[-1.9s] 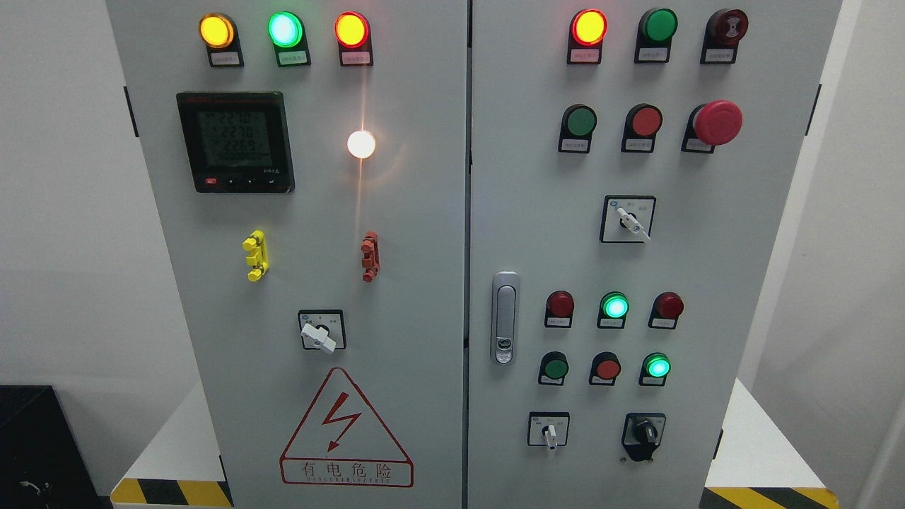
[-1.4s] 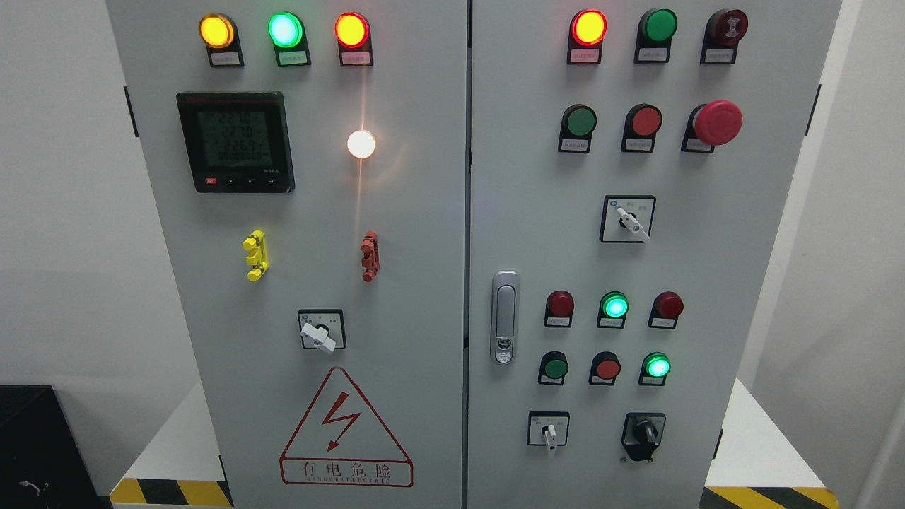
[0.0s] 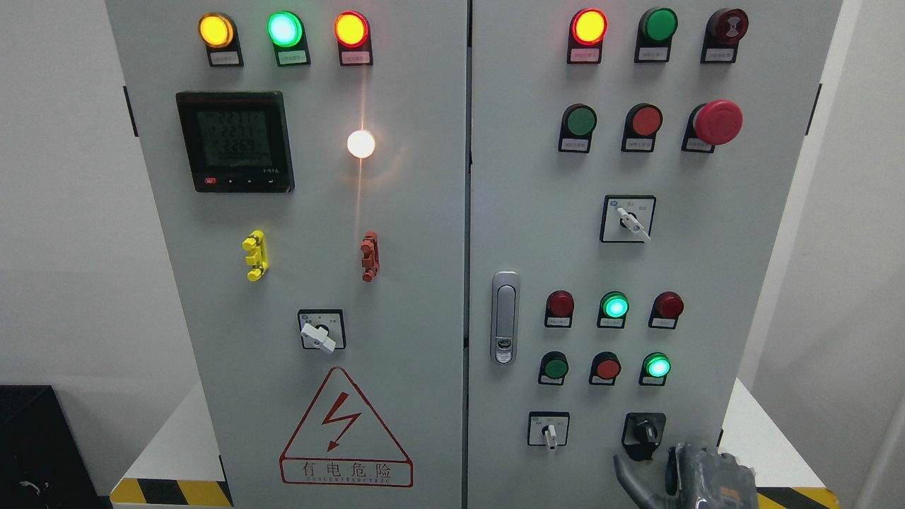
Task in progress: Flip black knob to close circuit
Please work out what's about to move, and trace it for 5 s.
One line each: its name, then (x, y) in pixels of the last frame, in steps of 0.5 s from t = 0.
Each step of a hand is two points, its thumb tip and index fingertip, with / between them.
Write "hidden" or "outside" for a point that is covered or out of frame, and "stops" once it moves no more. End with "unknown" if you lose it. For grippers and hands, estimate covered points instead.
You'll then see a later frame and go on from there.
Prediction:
right robot hand: (615, 455)/(672, 452) (618, 451)/(673, 450) (624, 450)/(679, 450) (629, 450)/(686, 448) (633, 447)/(693, 445) (640, 448)/(698, 445) (645, 450)/(702, 444) (649, 451)/(705, 443) (652, 451)/(707, 443) (652, 451)/(707, 443) (644, 448)/(702, 446)

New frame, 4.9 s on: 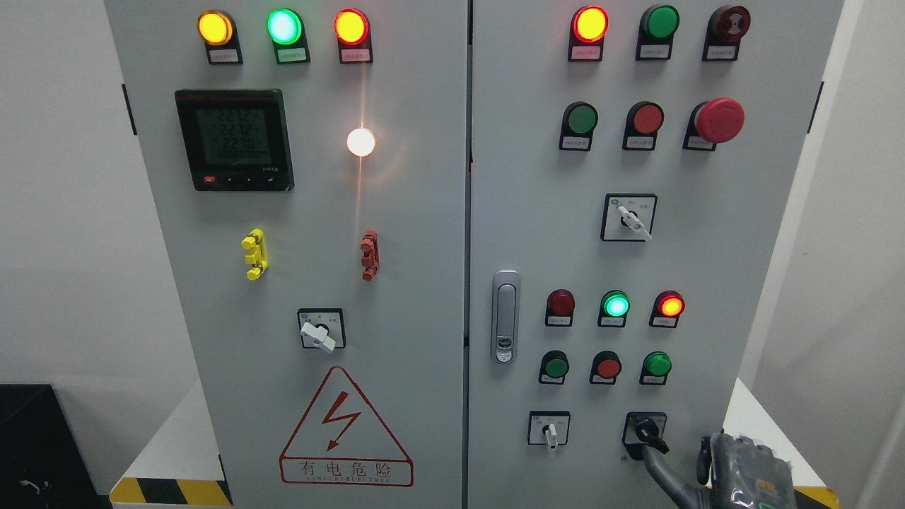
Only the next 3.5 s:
right robot hand: (646, 448)/(704, 445) (634, 448)/(690, 448) (614, 459)/(670, 455) (605, 477)/(660, 471) (619, 497)/(666, 492) (636, 506)/(672, 500) (649, 508)/(674, 498) (656, 508)/(674, 498)

